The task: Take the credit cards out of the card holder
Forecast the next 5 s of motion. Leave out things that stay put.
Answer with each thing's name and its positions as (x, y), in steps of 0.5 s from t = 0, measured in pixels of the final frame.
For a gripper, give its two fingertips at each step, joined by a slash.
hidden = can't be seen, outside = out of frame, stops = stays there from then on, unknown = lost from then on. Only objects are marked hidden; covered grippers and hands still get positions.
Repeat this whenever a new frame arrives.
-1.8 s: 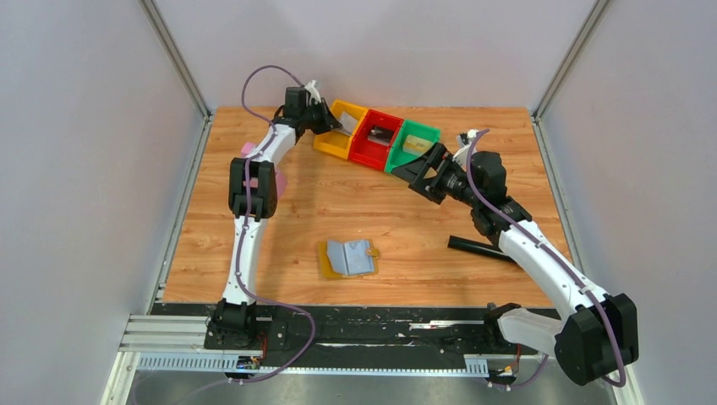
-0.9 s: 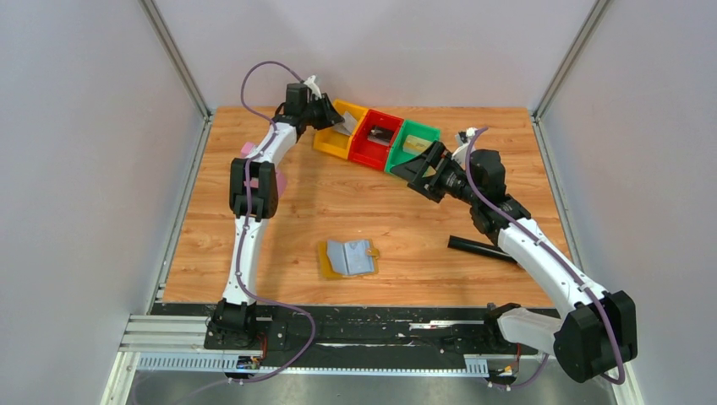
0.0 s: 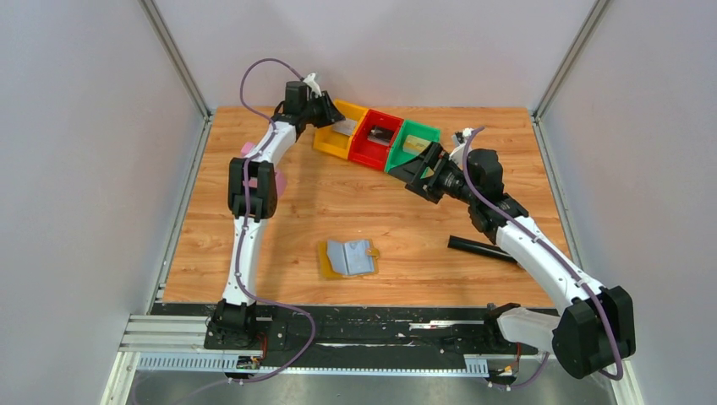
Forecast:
robot's left gripper: (341, 118)/(346, 116) (341, 131)/(345, 129) (342, 205)/(346, 204) (339, 240)/(342, 238) (339, 251)/(342, 249) (338, 257)/(340, 256) stops
robot's right gripper: (390, 171)/(405, 183) (384, 201)/(397, 208) (356, 250)/(366, 251) (353, 256)/(363, 257) (357, 253)/(367, 254) (357, 255)/(366, 256) (355, 256)/(362, 257) stops

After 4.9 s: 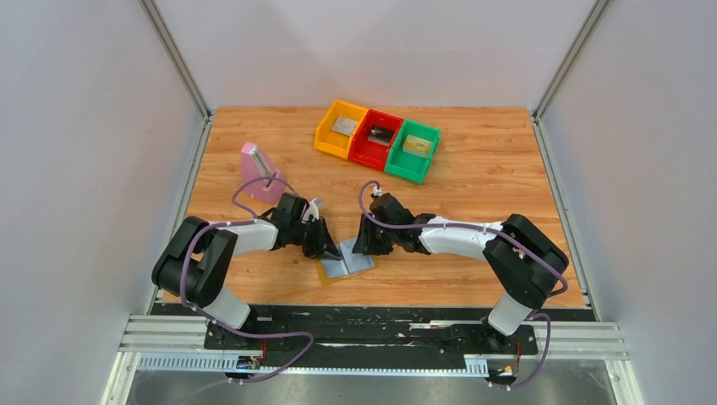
robot's left gripper: (341, 258)/(343, 257) (341, 258)/(343, 257) (341, 257)/(342, 256) (339, 257)/(341, 256) (339, 257)/(341, 257) (339, 258)/(341, 257) (339, 258)/(340, 257) (329, 230)/(332, 229) (336, 246)/(338, 245) (336, 259)/(339, 257) (336, 255)/(340, 253)
robot's right gripper: (353, 251)/(361, 252) (352, 250)/(360, 250) (354, 250)/(362, 250) (347, 250)/(354, 250) (348, 250)/(355, 250) (353, 248)/(360, 248) (347, 250)/(354, 250) (328, 259)/(334, 258) (335, 256)/(341, 256) (351, 245)/(358, 244) (354, 245)/(360, 244)

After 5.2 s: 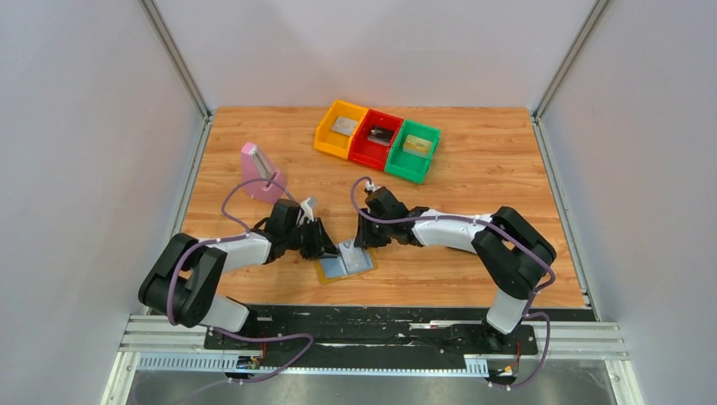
white patterned credit card: (354, 257) (354, 257) (353, 258) (351, 259) (349, 260) (348, 261) (347, 261) (346, 261) (346, 261) (341, 260) (330, 254)
robot's left gripper: (337, 255)/(341, 254) (340, 256)/(344, 254) (343, 255)/(343, 255) (337, 256)/(337, 256) (336, 258)/(336, 258) (332, 258)/(337, 256) (332, 258)/(339, 255) (330, 259)/(337, 254) (334, 258)/(338, 255) (331, 256)/(331, 256) (320, 248)/(320, 248)

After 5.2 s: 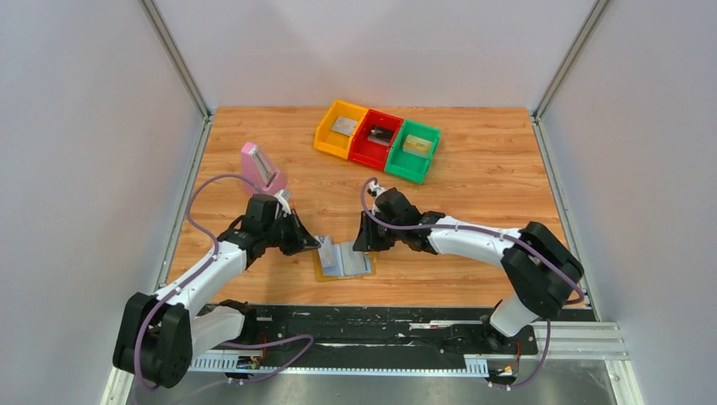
white patterned credit card: (326, 252) (344, 252) (351, 254) (357, 256) (357, 244) (358, 216) (361, 203) (363, 201) (366, 209) (368, 220) (368, 224)
robot's left gripper: (319, 244)/(319, 244) (334, 242)/(334, 242) (349, 248)/(349, 248) (352, 246)/(352, 246) (350, 245)/(353, 245) (340, 223)/(347, 219) (346, 218)/(351, 213) (350, 210)/(352, 207) (352, 212)/(352, 212) (353, 226)/(353, 226) (353, 229)/(353, 229)
robot's right gripper: (354, 248)/(358, 248) (358, 239)/(367, 233) (360, 236)/(366, 228) (358, 246)/(361, 241) (357, 240)/(357, 240) (366, 209)/(366, 209) (371, 196)/(371, 196) (374, 196)/(374, 196) (374, 199)/(380, 203) (375, 198)/(384, 195) (374, 220)/(376, 218)

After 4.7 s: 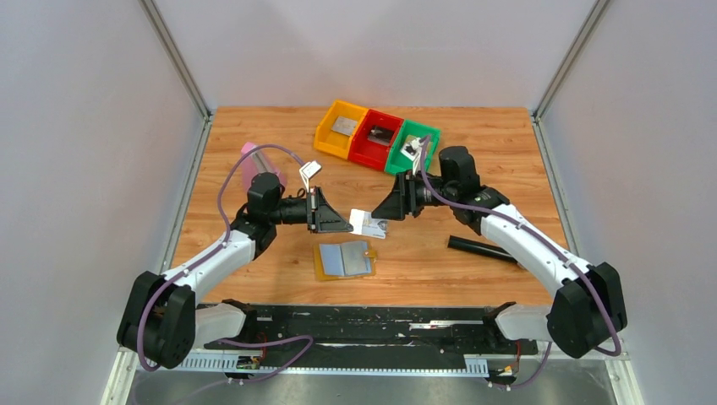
white patterned credit card: (369, 224) (367, 224) (365, 204) (365, 201) (362, 195) (348, 156) (330, 118) (334, 125) (343, 121) stops
robot's left gripper: (353, 228)/(353, 228) (352, 227)/(353, 226) (348, 212)/(352, 209) (349, 203)/(351, 201) (347, 196)/(347, 196) (332, 144)/(332, 144) (318, 114)/(318, 114) (325, 122)/(325, 122) (336, 112)/(336, 112) stops
robot's right gripper: (372, 214)/(379, 210) (374, 218)/(374, 218) (373, 200)/(373, 200) (373, 198)/(373, 198) (376, 197)/(378, 199) (383, 193)/(395, 197) (384, 199)/(398, 202) (379, 200)/(395, 206) (383, 206)/(402, 212) stops

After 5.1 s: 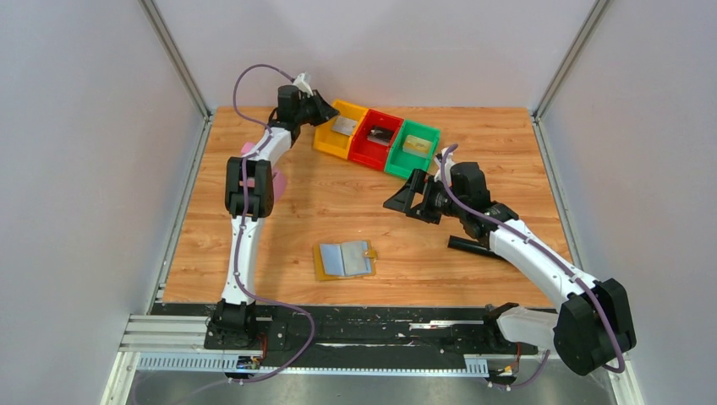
robot's left gripper: (337, 111)/(340, 111) (338, 113)/(341, 111) (337, 116)/(340, 114) (332, 163)/(335, 161) (339, 228)/(341, 227) (335, 254)/(338, 253) (333, 260)/(336, 259) (332, 264)/(335, 262) (332, 265)/(335, 264) (336, 265)/(337, 265) (339, 264)/(340, 263)
robot's right gripper: (385, 204)/(405, 211) (385, 204)/(405, 211) (386, 207)/(405, 215) (378, 223)/(392, 228) (361, 249)/(372, 250) (353, 253)/(364, 254) (353, 254)/(364, 256) (349, 258)/(360, 259) (346, 257)/(357, 259) (342, 254)/(352, 256) (337, 253)/(347, 255)

